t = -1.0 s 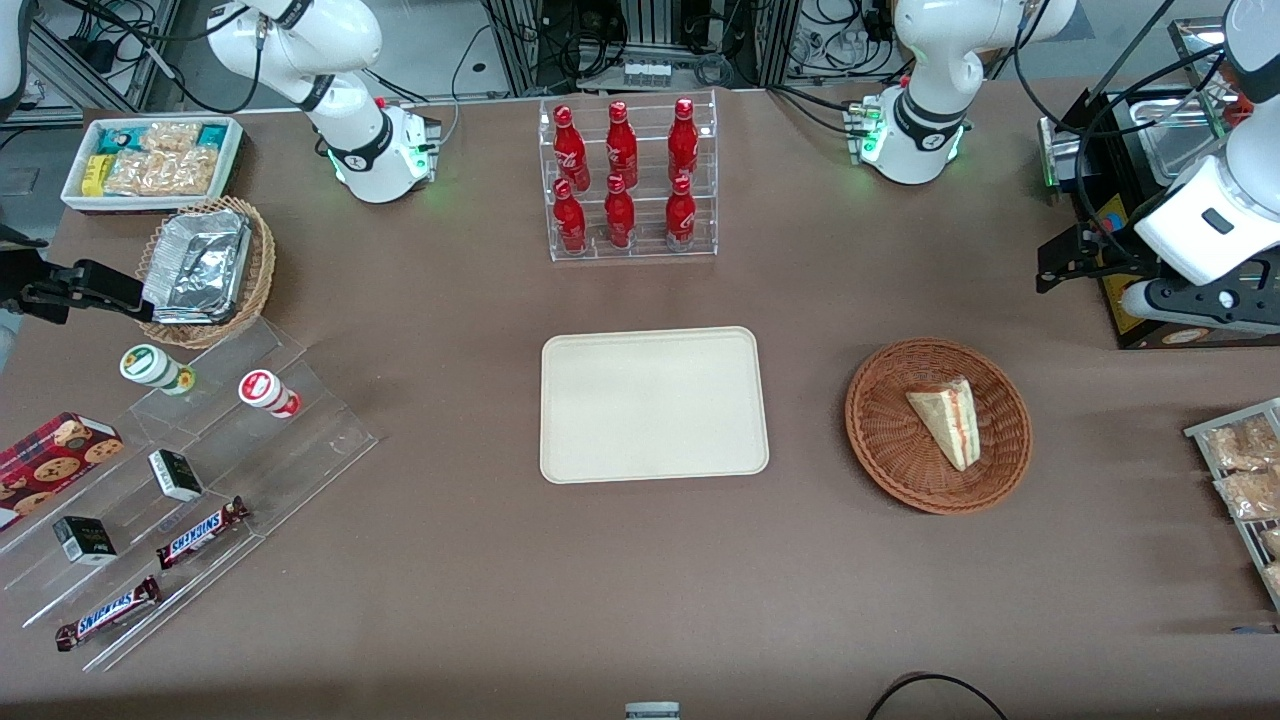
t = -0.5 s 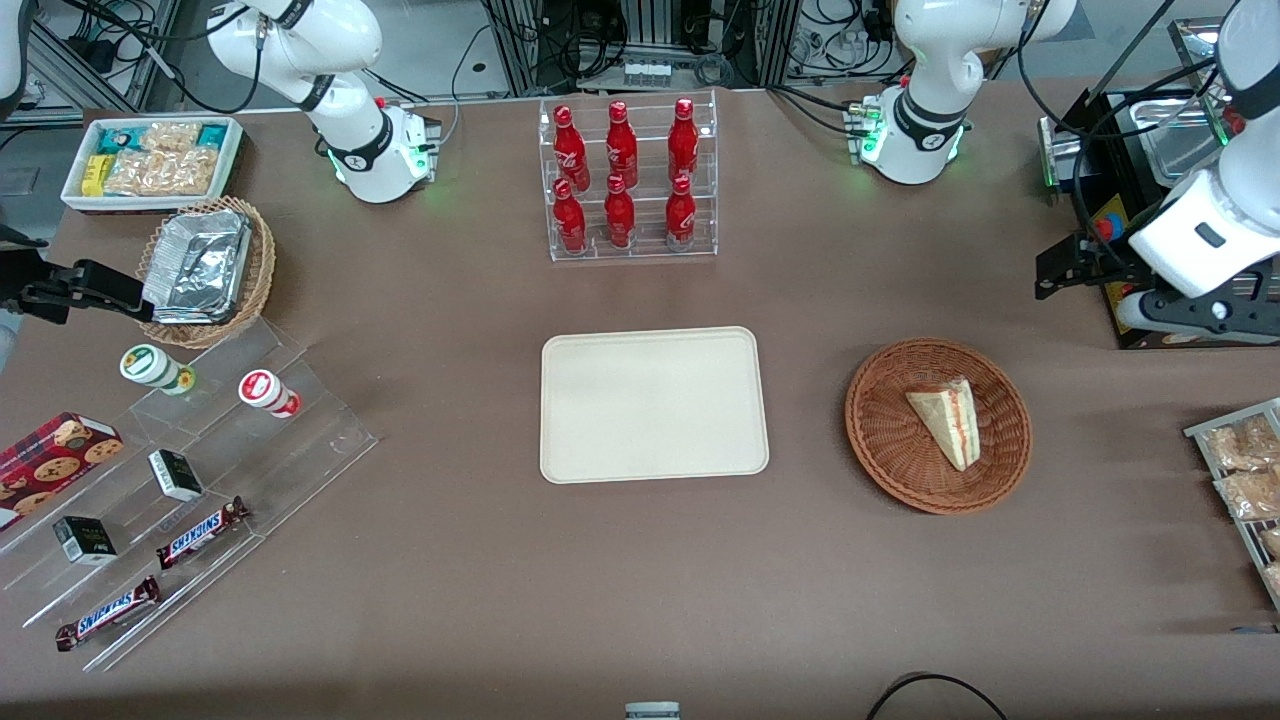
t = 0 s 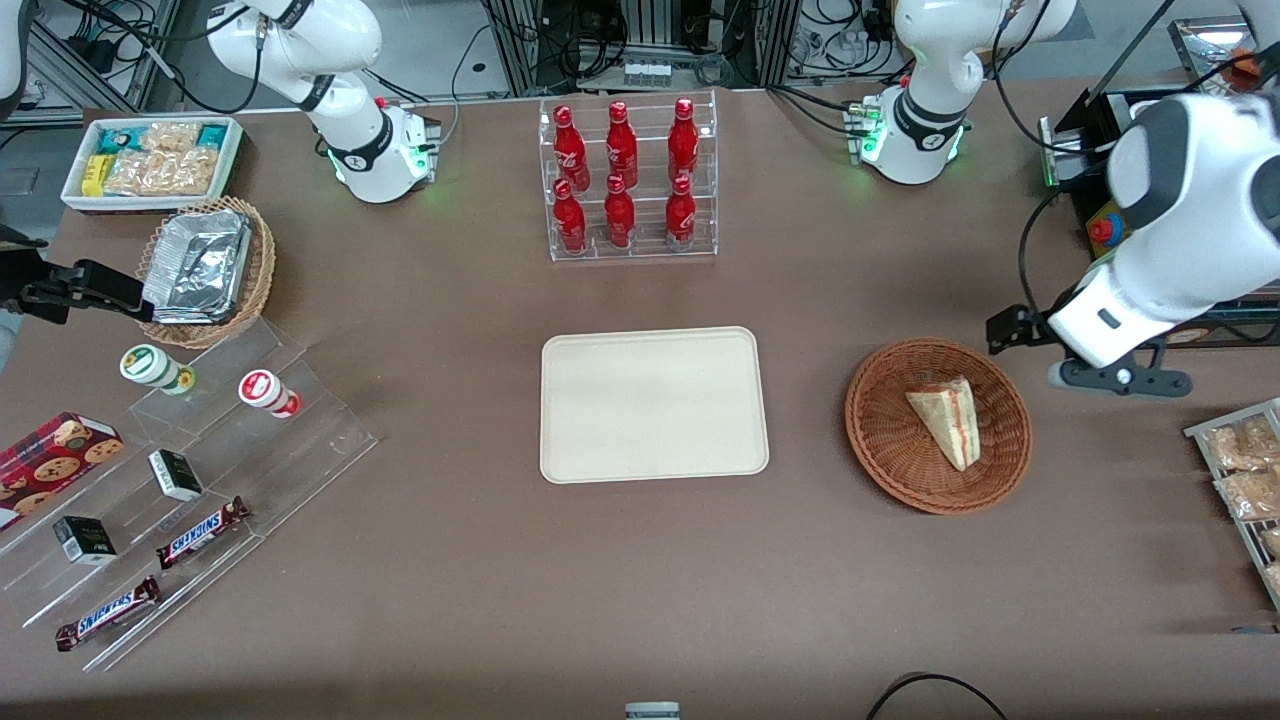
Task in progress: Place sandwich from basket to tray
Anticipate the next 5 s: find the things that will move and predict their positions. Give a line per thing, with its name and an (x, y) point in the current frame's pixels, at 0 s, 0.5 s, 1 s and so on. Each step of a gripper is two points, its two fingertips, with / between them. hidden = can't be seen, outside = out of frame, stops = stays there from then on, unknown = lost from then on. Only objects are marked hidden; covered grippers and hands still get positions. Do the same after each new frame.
triangular sandwich: (948, 420) (948, 420) (948, 420) (948, 420) (948, 420) (948, 420) (948, 421) (956, 420) (904, 419) (805, 418) (710, 416)
gripper: (993, 349)/(1063, 356) (963, 375)/(1025, 379) (954, 388)/(1011, 377) (947, 399)/(996, 377) (936, 407)/(982, 383) (930, 411)/(971, 386) (941, 404)/(952, 397) (953, 400)/(962, 395) (918, 399)/(926, 395) (803, 387)/(812, 386) (708, 392)/(717, 391)

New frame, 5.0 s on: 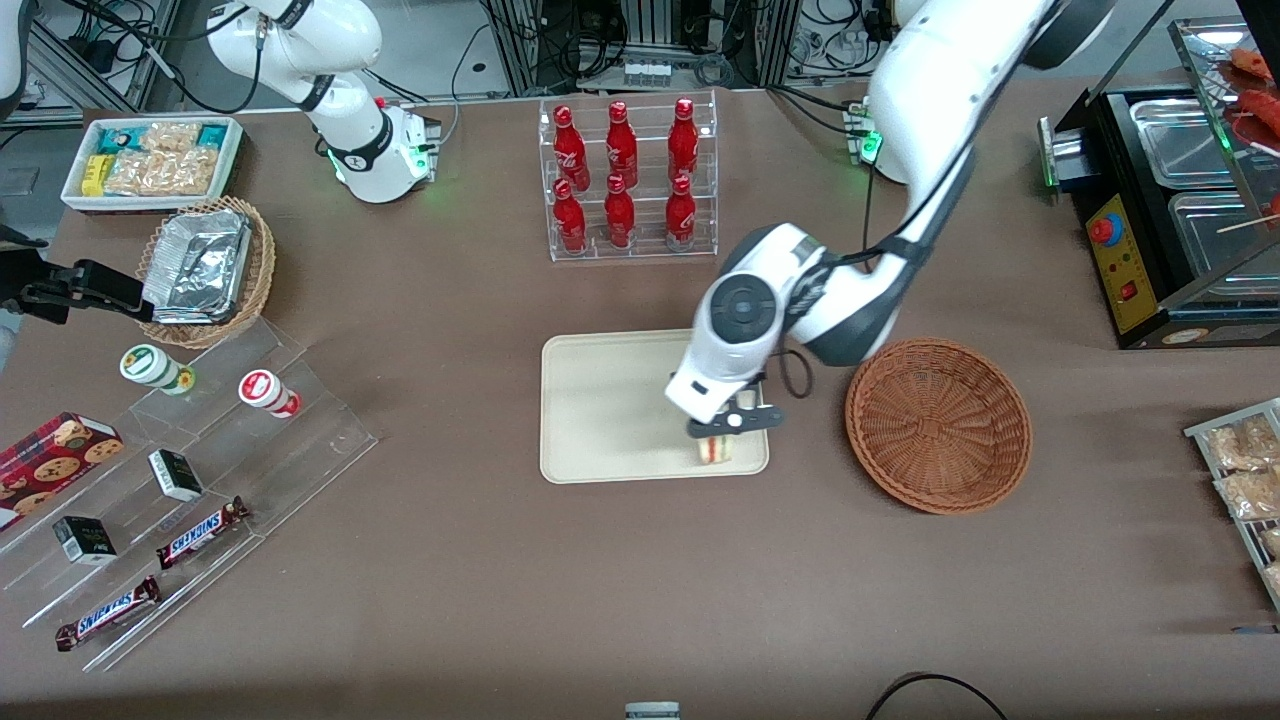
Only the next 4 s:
triangular sandwich: (710, 416) (664, 414) (654, 412) stops
gripper: (708, 392)/(717, 391) (655, 393)/(663, 391) (647, 388)/(655, 386) (640, 390)/(662, 384) (626, 391)/(680, 375) (656, 376)/(718, 359) (771, 384)/(841, 373) (887, 372)/(961, 371) (947, 343)/(1022, 351)

